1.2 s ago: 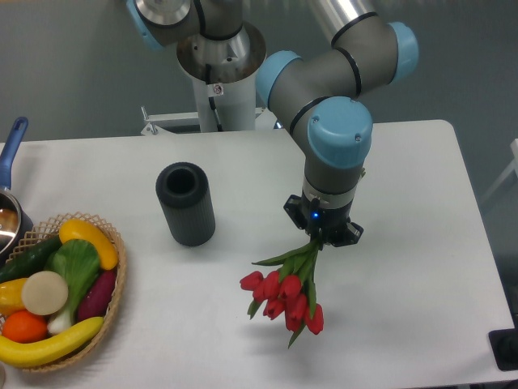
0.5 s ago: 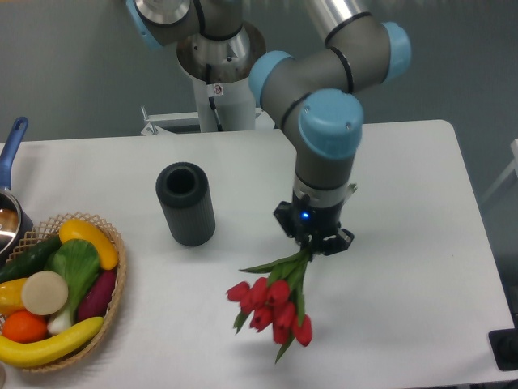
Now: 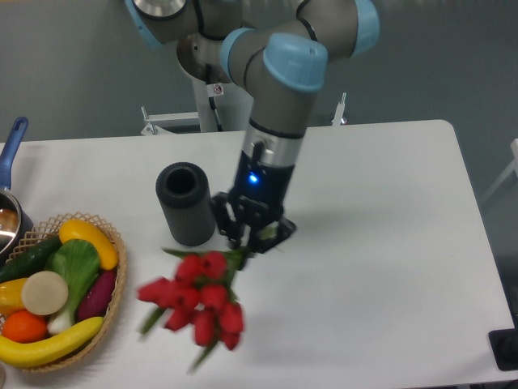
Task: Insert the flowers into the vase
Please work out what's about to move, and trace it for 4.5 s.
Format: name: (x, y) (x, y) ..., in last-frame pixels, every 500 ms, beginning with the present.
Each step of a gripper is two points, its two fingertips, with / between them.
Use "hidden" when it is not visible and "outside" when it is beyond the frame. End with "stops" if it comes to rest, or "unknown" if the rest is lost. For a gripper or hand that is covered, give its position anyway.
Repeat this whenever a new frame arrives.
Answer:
red tulip bouquet: (202, 292) (120, 201) (112, 145) (114, 124) (119, 130) (121, 142) (130, 157) (155, 180) (157, 173) (158, 172)
gripper: (239, 265)/(239, 265) (148, 199)/(148, 199) (138, 153)/(138, 153) (138, 153)/(137, 151) (148, 155)/(146, 154) (145, 166)/(141, 162) (152, 178)/(143, 168) (176, 189)/(149, 160) (197, 184)/(161, 151) (264, 162)/(219, 139)

